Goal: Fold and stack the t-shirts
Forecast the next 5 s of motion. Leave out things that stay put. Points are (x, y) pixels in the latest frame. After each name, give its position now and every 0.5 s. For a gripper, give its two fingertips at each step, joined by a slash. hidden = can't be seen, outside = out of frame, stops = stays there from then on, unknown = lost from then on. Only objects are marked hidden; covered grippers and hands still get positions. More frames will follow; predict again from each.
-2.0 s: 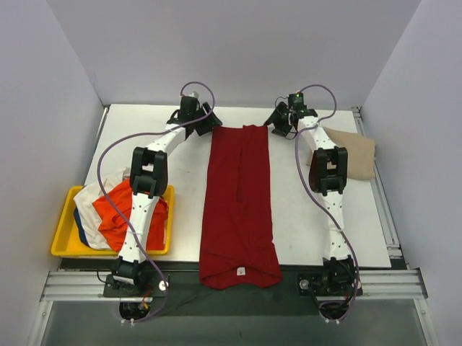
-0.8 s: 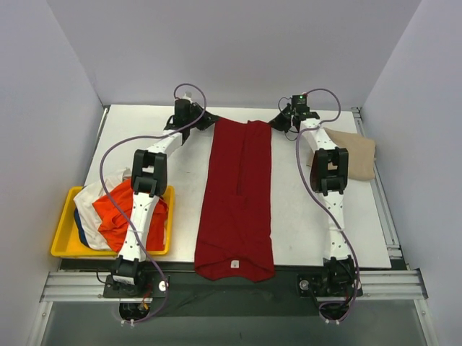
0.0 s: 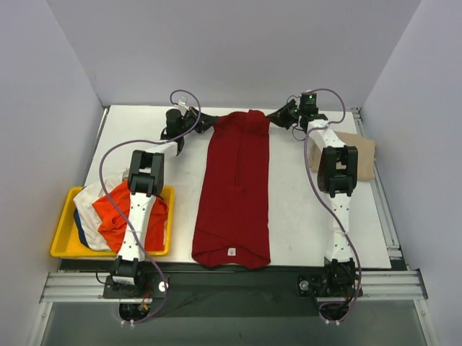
dark red t-shirt: (235, 192) (234, 195) (234, 201) (233, 206) stops
robot's left gripper: (219, 119)/(219, 119) (212, 121)/(212, 121) (210, 129)/(210, 129) (207, 141)/(207, 141) (207, 157)/(207, 157) (206, 172)/(207, 171) (202, 173)/(205, 172) (210, 167)/(213, 165) (218, 174)/(221, 172) (215, 178)/(220, 176) (206, 149)/(210, 147)
robot's right gripper: (267, 117)/(268, 119) (266, 125)/(267, 127) (267, 138)/(268, 140) (262, 151)/(264, 153) (261, 163)/(263, 165) (259, 172)/(262, 174) (264, 181)/(270, 185) (263, 165)/(268, 169) (256, 176)/(262, 179) (263, 186)/(268, 190) (270, 158)/(276, 163)

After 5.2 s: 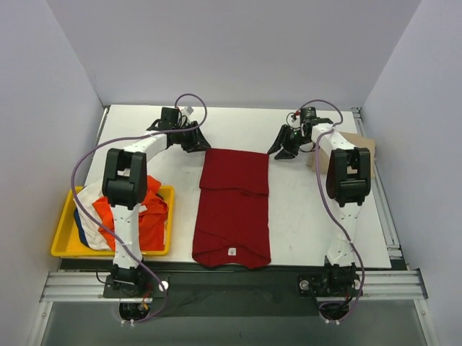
dark red t-shirt: (233, 209) (233, 209) (233, 209) (235, 208) (240, 198) (239, 171) (238, 164) (237, 166) (237, 170) (236, 176) (236, 181)
robot's left gripper: (206, 149)/(210, 147) (203, 154)/(209, 151) (205, 153)/(210, 150) (210, 152)/(210, 152) (215, 144)/(215, 144) (222, 111)/(222, 111) (219, 123)/(219, 123) (213, 123)/(213, 123) (211, 134)/(211, 134) (208, 142)/(208, 142) (206, 152)/(206, 152)
robot's right gripper: (269, 153)/(275, 158) (267, 154)/(273, 158) (264, 153)/(270, 158) (264, 156)/(266, 158) (267, 145)/(269, 147) (268, 119)/(269, 121) (268, 117)/(269, 118) (269, 121)/(270, 122) (269, 132)/(270, 134) (269, 141)/(270, 143) (268, 154)/(270, 156)

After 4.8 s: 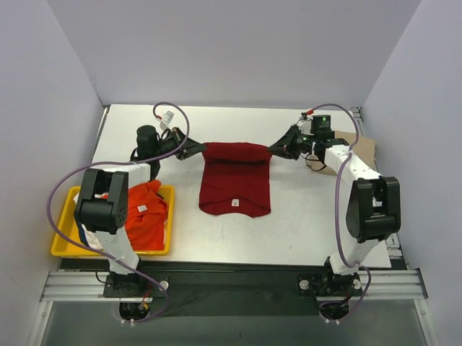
dark red t-shirt: (236, 180) (235, 184) (235, 186) (236, 188) (237, 190) stops
robot's left gripper: (206, 147)/(206, 147) (205, 156)/(205, 156) (203, 168)/(203, 168) (201, 183)/(201, 183) (197, 192)/(201, 190) (197, 178)/(203, 175) (205, 185)/(210, 181) (200, 186)/(206, 183) (201, 187)/(206, 185) (206, 190)/(206, 189) (209, 191)/(210, 191)
robot's right gripper: (268, 150)/(269, 152) (270, 158)/(271, 159) (267, 172)/(268, 173) (265, 183)/(266, 184) (263, 208)/(273, 211) (265, 189)/(278, 193) (265, 183)/(278, 190) (264, 183)/(275, 191) (263, 182)/(273, 191) (259, 185)/(267, 191) (257, 186)/(262, 190)

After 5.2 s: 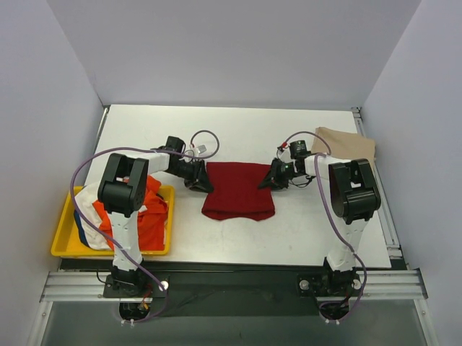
dark red t-shirt: (239, 191) (260, 179) (284, 165) (309, 152) (319, 144) (326, 142) (331, 144) (334, 147) (338, 150) (341, 151) (341, 151)
robot's left gripper: (211, 192)/(214, 191) (204, 188)/(208, 186) (203, 186)/(208, 183) (203, 185)/(207, 183) (203, 185)/(207, 182) (203, 185)/(207, 182) (203, 185)/(207, 183) (203, 185)/(208, 183) (203, 186)/(207, 184) (199, 177)/(204, 175) (185, 155)/(193, 153)
robot's right gripper: (259, 188)/(261, 189) (284, 175)/(287, 176) (311, 148)/(314, 149) (324, 140)/(327, 141) (333, 128)/(336, 129) (342, 129)/(345, 130) (349, 129)/(352, 130) (357, 131)/(361, 133) (362, 140)/(371, 143) (342, 136)/(364, 138) (287, 149)/(309, 152)

